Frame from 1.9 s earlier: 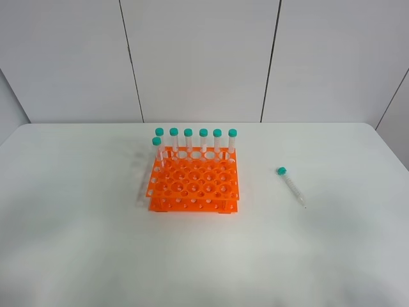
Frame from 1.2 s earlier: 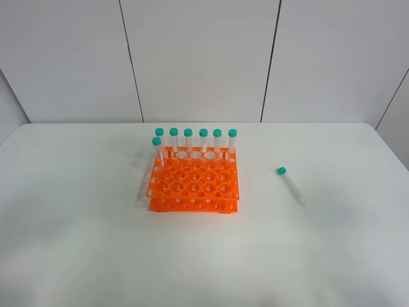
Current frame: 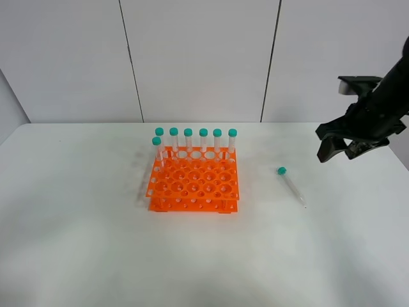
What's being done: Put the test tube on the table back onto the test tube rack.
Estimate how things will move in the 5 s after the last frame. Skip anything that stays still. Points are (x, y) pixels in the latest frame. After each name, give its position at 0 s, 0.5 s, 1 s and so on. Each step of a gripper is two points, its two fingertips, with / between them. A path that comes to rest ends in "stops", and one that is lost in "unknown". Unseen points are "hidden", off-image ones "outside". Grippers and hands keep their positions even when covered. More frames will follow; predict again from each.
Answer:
clear test tube with green cap: (292, 186) (292, 186) (292, 186) (293, 186) (294, 186) (293, 187) (295, 168) (291, 119) (301, 127) (324, 132) (281, 158)
right gripper: (321, 160)/(350, 157) (299, 188)/(324, 185) (293, 194)/(316, 192) (288, 199)/(309, 194) (288, 201)/(305, 196) (293, 201)/(303, 197) (298, 183)/(306, 180) (293, 139)/(301, 134) (301, 150)/(311, 141) (315, 159)/(333, 150) (277, 189)/(292, 176)

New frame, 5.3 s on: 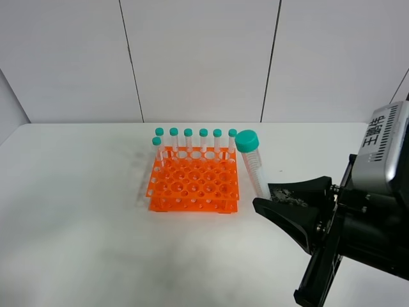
clear test tube with green cap: (257, 173) (257, 174) (256, 175) (256, 176) (255, 176) (258, 167) (259, 161) (259, 161) (259, 158) (262, 159) (262, 160)
left gripper: outside outside outside outside (199, 180)/(177, 112) (242, 164)/(214, 106) (267, 155)/(238, 102) (266, 152)/(241, 105) (262, 141)/(243, 111) (264, 137)/(253, 121) (272, 138)/(262, 124)
right gripper: (255, 205)/(270, 190) (255, 205)/(270, 190) (255, 205)/(270, 190) (255, 205)/(269, 190) (254, 205)/(269, 189) (255, 197)/(270, 182) (255, 192)/(270, 177) (255, 191)/(270, 177) (255, 190)/(271, 175) (255, 192)/(270, 177) (252, 194)/(267, 181)

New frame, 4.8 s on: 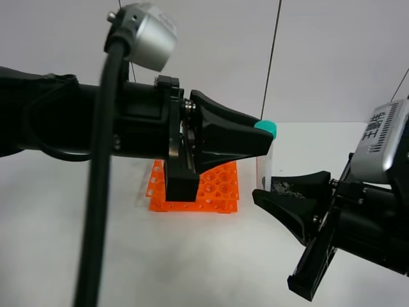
clear test tube with green cap: (264, 163) (260, 158) (256, 152) (251, 149) (244, 148) (237, 148) stops
left gripper: (271, 143)/(260, 127) (274, 134)/(263, 120) (277, 125)/(266, 112) (276, 118)/(265, 107) (271, 116)/(260, 105) (266, 113)/(255, 103) stops
right gripper: (254, 196)/(269, 183) (250, 192)/(266, 179) (246, 188)/(262, 176) (260, 183)/(275, 175) (295, 176)/(309, 177) (331, 169)/(342, 179) (358, 190)/(363, 176) outside outside outside outside

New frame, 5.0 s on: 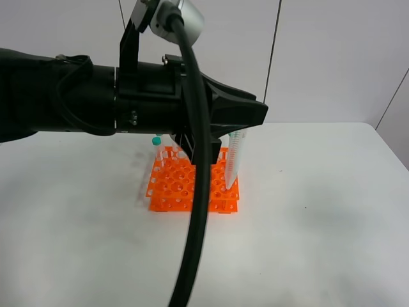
clear test tube with green cap: (236, 148) (228, 136) (199, 118) (186, 114) (178, 121) (176, 139) (173, 146) (171, 145) (171, 146) (172, 147) (173, 149)
left gripper: (266, 113)/(255, 104) (255, 111)/(245, 99) (223, 91)/(212, 81) (201, 88)/(189, 81) (185, 91)/(173, 88) (183, 112)/(172, 107) (181, 120)/(169, 116) (179, 119)/(167, 116) (178, 120)/(167, 117) (177, 123)/(166, 119) (176, 125)/(166, 122)

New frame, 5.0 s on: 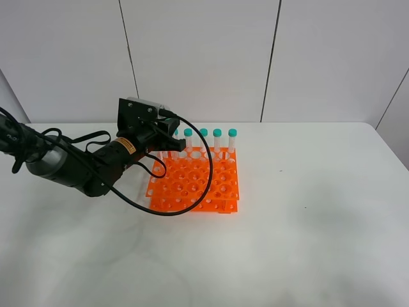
clear test tube with green cap: (173, 149) (173, 152) (173, 155) stops
left gripper: (176, 125)/(166, 122) (177, 129)/(167, 126) (177, 134)/(167, 131) (178, 138)/(167, 135) (178, 138)/(167, 135) (182, 137)/(161, 133) (177, 133)/(153, 128) (128, 116)/(111, 111) (100, 137)/(85, 131) (94, 168)/(74, 167) (74, 186)/(52, 185)

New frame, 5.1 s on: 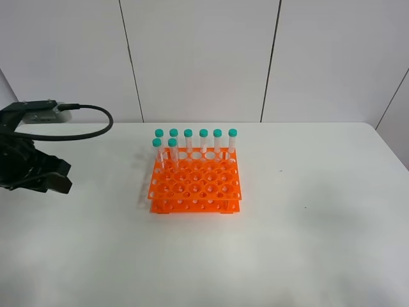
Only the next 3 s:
left gripper: (69, 189)/(46, 189) (11, 263)/(0, 262) outside outside outside outside outside

